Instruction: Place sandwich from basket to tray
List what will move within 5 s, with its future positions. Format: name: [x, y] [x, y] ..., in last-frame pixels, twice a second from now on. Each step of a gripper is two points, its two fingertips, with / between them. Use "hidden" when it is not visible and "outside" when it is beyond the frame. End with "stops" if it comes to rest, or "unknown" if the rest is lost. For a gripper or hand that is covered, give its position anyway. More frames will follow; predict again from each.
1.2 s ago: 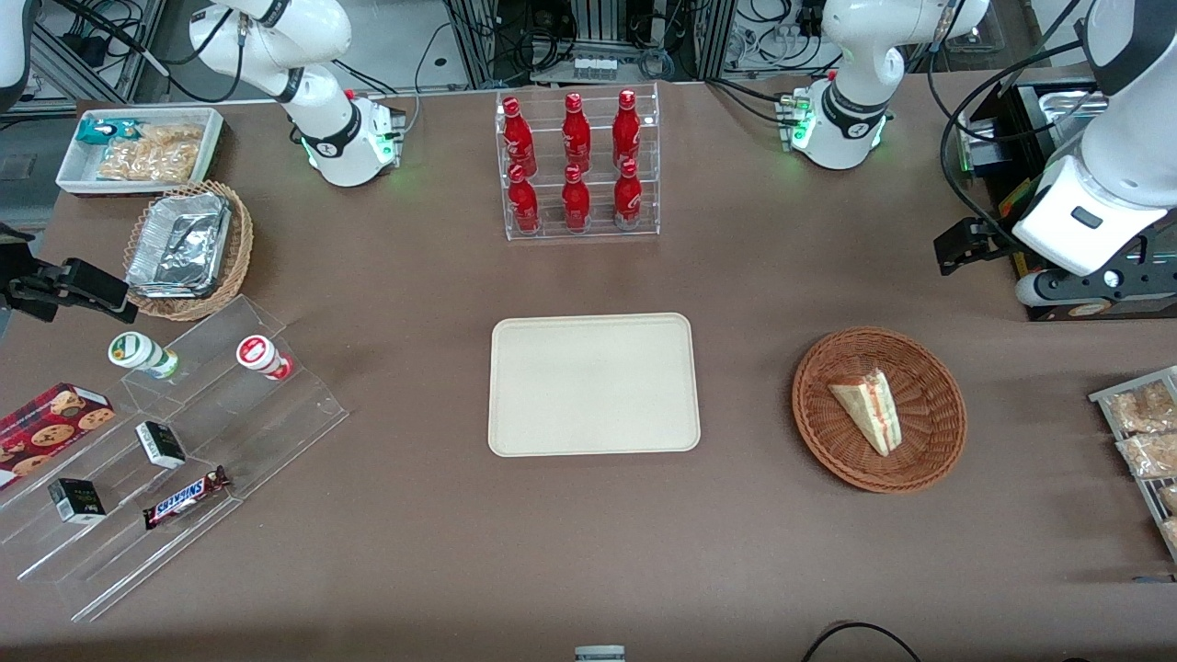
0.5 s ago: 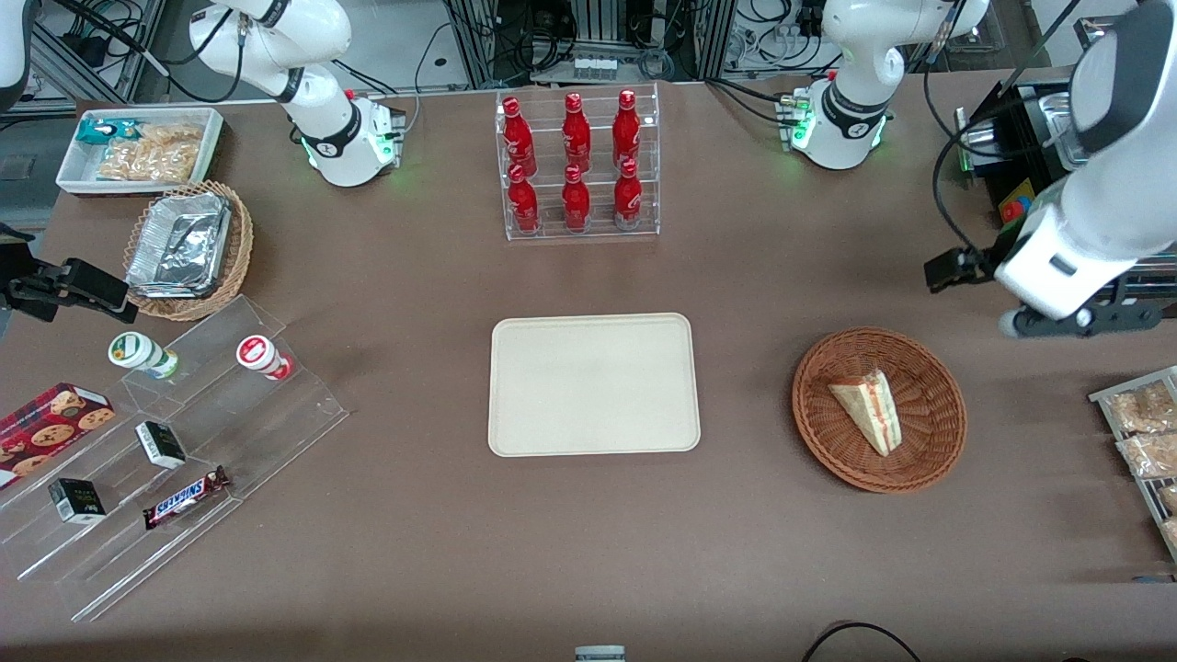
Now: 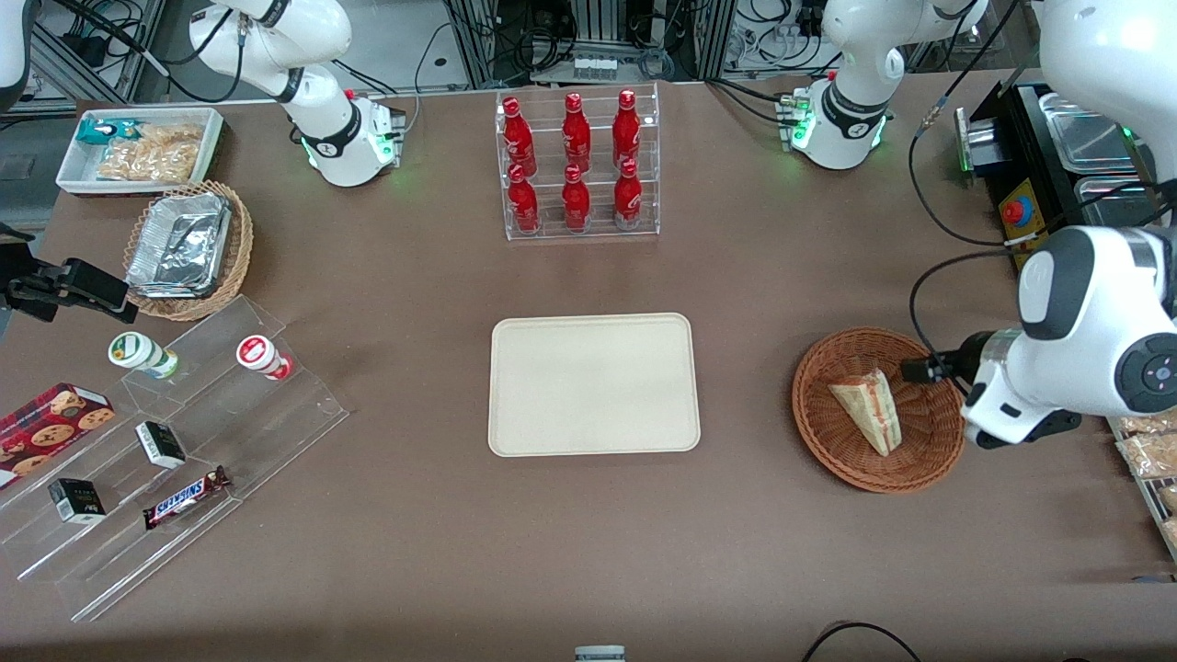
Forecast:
wrapped triangular sandwich: [870, 408] [870, 408] [870, 408] [867, 409] [794, 399] [683, 383] [598, 372] stops
gripper: [908, 362]/[966, 348] [874, 401]/[914, 368] [855, 416]/[889, 380] [849, 410]/[870, 388] [834, 399]/[844, 391] [665, 346]/[675, 344] [593, 350]/[610, 347] [586, 366]/[619, 360] [628, 373]/[685, 363] [777, 314]/[844, 300] [921, 247]/[995, 231]

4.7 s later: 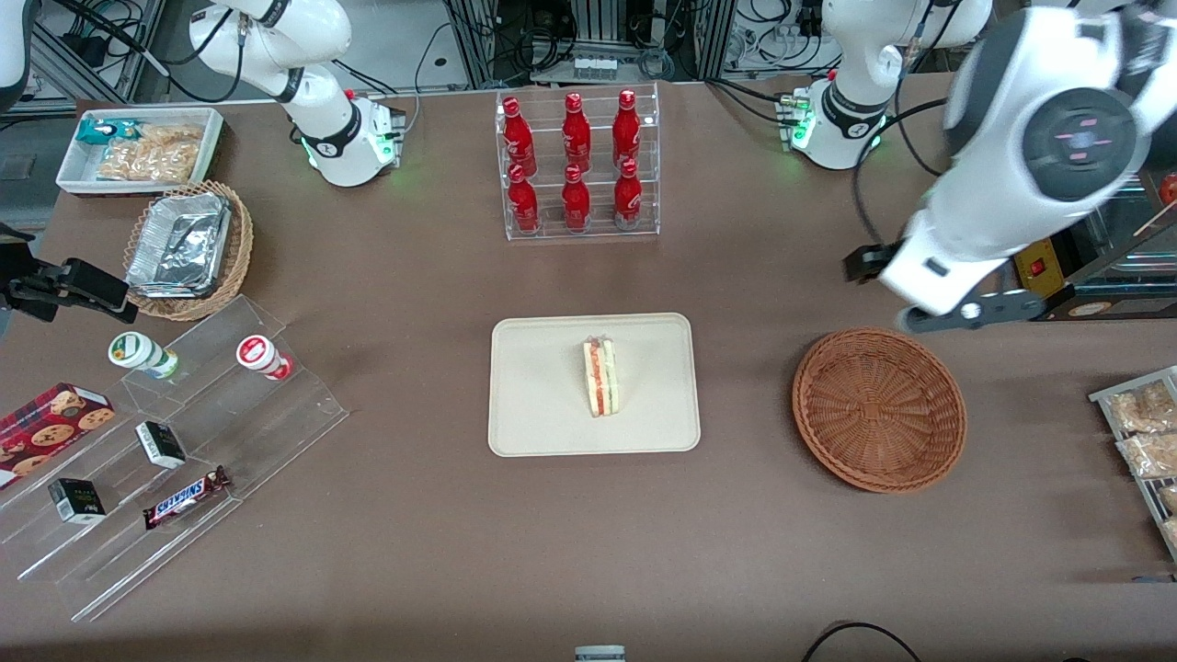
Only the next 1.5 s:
gripper: [858, 279]/[930, 268] [956, 228]/[1031, 210] [952, 233]/[1027, 216] [948, 229]/[1022, 219]

